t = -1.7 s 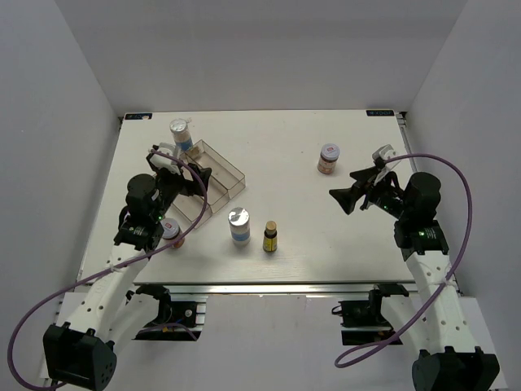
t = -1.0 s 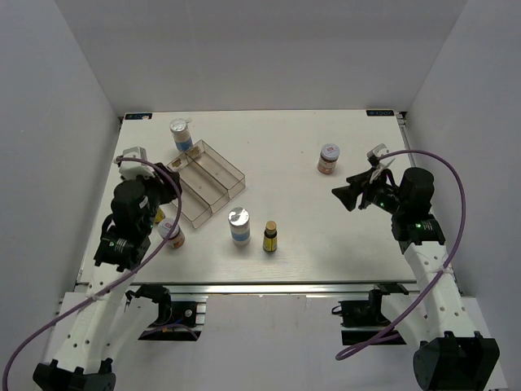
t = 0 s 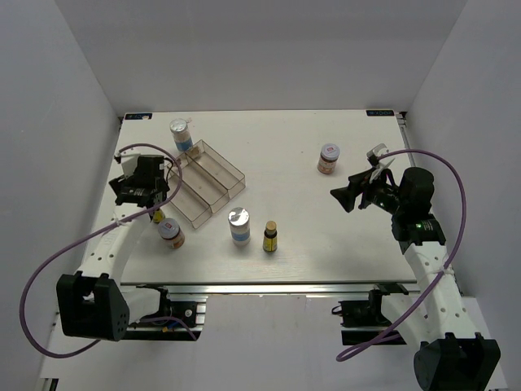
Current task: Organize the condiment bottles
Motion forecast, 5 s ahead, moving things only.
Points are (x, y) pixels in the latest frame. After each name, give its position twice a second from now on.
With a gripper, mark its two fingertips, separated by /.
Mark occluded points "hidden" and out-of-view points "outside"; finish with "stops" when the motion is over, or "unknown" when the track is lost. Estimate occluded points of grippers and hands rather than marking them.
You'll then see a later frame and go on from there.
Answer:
yellow-label bottle: (155, 207) (154, 208) (152, 209) hidden (155, 176) (160, 178) (165, 180) stops
robot's left gripper: (128, 200)/(151, 187) (134, 197)/(152, 188) (141, 198)/(150, 193) (133, 191)/(142, 187) (137, 163)/(146, 159) (148, 163)/(157, 160) (154, 166)/(163, 164) (149, 168)/(169, 163) (123, 175)/(147, 163) (121, 183)/(145, 171) (121, 183)/(146, 171)
robot's right gripper: (331, 190)/(348, 178) (331, 189)/(348, 177) (331, 189)/(349, 176) (331, 189)/(348, 176) (331, 189)/(348, 177) (331, 190)/(348, 178) (331, 191)/(348, 178) (330, 192)/(347, 178) (287, 226)/(292, 206) (272, 246)/(275, 221) (264, 233)/(267, 215)

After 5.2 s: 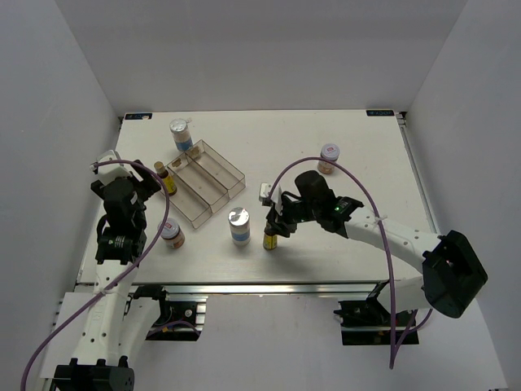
yellow-label bottle: (270, 235) (260, 195) (239, 170) (200, 181) (184, 197) (186, 199) (188, 201) stops
robot's left gripper: (121, 183)/(146, 171) (121, 183)/(147, 171) (121, 183)/(147, 171) (119, 181)/(145, 169) (118, 180)/(144, 169) (119, 180)/(145, 168) (121, 179)/(148, 168) (145, 195)/(155, 189) (150, 230)/(169, 216) (155, 235)/(176, 221) (162, 240)/(181, 230)
robot's right gripper: (264, 231)/(266, 219) (264, 213)/(266, 203) (226, 159)/(229, 150) (184, 175)/(186, 167) (174, 186)/(176, 178) (179, 192)/(181, 185) (178, 199)/(183, 180) (232, 156)/(236, 149) (278, 189)/(290, 172) (283, 193)/(294, 175) (283, 194)/(293, 176)

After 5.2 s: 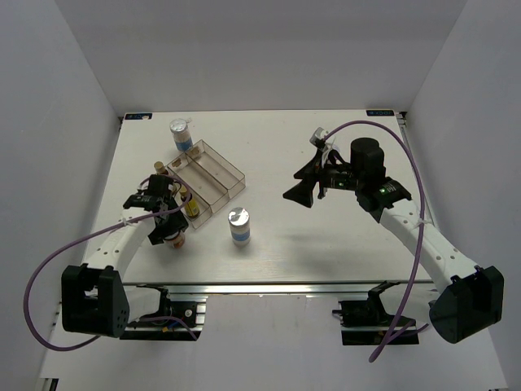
white-lidded brown jar: (173, 234) (173, 235) (170, 215) (173, 178) (185, 141) (189, 153) (186, 158) (185, 163) (184, 168) stops
robot's left gripper: (163, 240)/(182, 231) (163, 239)/(181, 230) (159, 222)/(179, 214) (158, 196)/(179, 188) (172, 141)/(192, 132) (179, 152)/(198, 147) (174, 157)/(193, 153) (172, 165)/(190, 161) (174, 170)/(192, 166) (171, 158)/(195, 153) (159, 150)/(182, 147)
robot's right gripper: (283, 194)/(293, 176) (283, 195)/(293, 178) (283, 195)/(293, 178) (283, 196)/(293, 178) (283, 195)/(293, 178) (283, 196)/(293, 177) (283, 196)/(294, 179) (283, 196)/(294, 178) (284, 196)/(294, 178) (290, 185)/(305, 169) (318, 159)/(343, 154)

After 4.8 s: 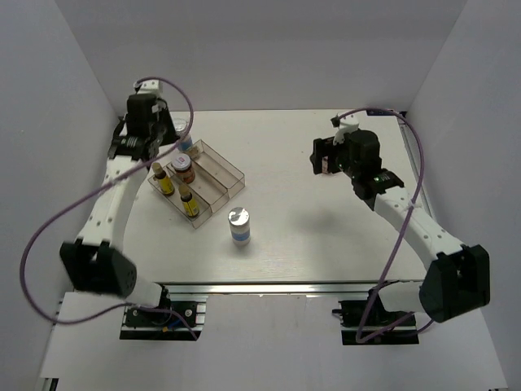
white-lidded brown jar: (328, 159) (328, 159) (326, 158) (308, 159) (290, 161) (240, 161) (212, 177) (209, 188) stops
robot's left gripper: (173, 132)/(174, 132) (156, 172)/(183, 170) (151, 166)/(179, 164) (150, 167)/(178, 165) (148, 167)/(177, 165) (143, 167)/(172, 164) (137, 169)/(167, 165) (137, 169)/(166, 165) (137, 169)/(166, 165) (153, 167)/(158, 167) (163, 144)/(188, 141)
robot's right gripper: (311, 157)/(336, 151) (319, 162)/(343, 158) (317, 150)/(340, 147) (321, 154)/(338, 152) (308, 164)/(323, 158) (225, 160)/(234, 144) (204, 182)/(212, 169) (200, 184)/(208, 171) (195, 190)/(206, 173) (203, 169)/(211, 158) (275, 195)/(282, 176)

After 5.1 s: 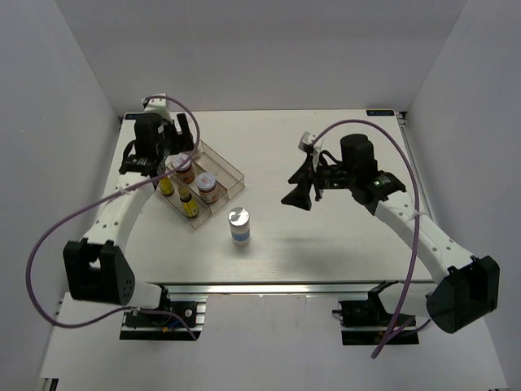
silver-lidded blue-label shaker: (182, 136) (182, 136) (182, 136) (182, 136) (180, 125) (185, 124) (193, 137) (198, 149) stops
robot's left gripper: (165, 139)/(190, 136) (171, 133)/(195, 129) (171, 138)/(194, 135) (172, 135)/(189, 133) (168, 121)/(185, 118) (171, 115)/(189, 113) (182, 129)/(200, 128) (187, 140)/(204, 139) (189, 141)/(210, 142) (159, 123)/(184, 121) (111, 180)/(141, 166)
robot's right gripper: (281, 200)/(287, 181) (290, 203)/(294, 182) (290, 202)/(294, 181) (289, 202)/(294, 181) (289, 201)/(294, 181) (289, 201)/(294, 181) (289, 201)/(293, 181) (289, 201)/(293, 182) (288, 205)/(292, 184) (265, 241)/(265, 215) (251, 249)/(255, 225)

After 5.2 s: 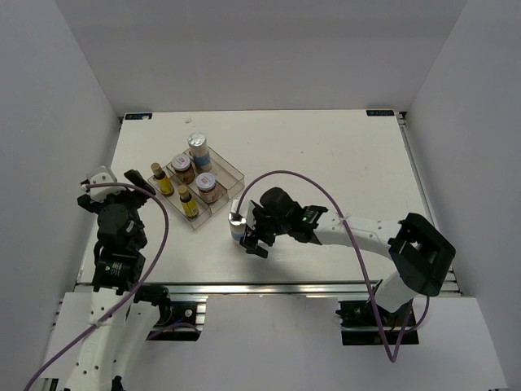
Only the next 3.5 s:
silver-lidded blue-label shaker: (239, 226) (237, 226) (236, 217) (234, 191) (231, 176) stops
robot's left gripper: (106, 185)/(136, 171) (106, 186)/(135, 172) (108, 185)/(138, 171) (109, 184)/(139, 170) (109, 183)/(140, 170) (112, 183)/(142, 171) (112, 183)/(142, 171) (123, 178)/(154, 171)
robot's right gripper: (246, 251)/(251, 226) (227, 233)/(236, 210) (228, 229)/(235, 212) (228, 165)/(238, 149) (218, 166)/(228, 152) (219, 171)/(230, 157) (218, 166)/(232, 148) (274, 177)/(295, 157)

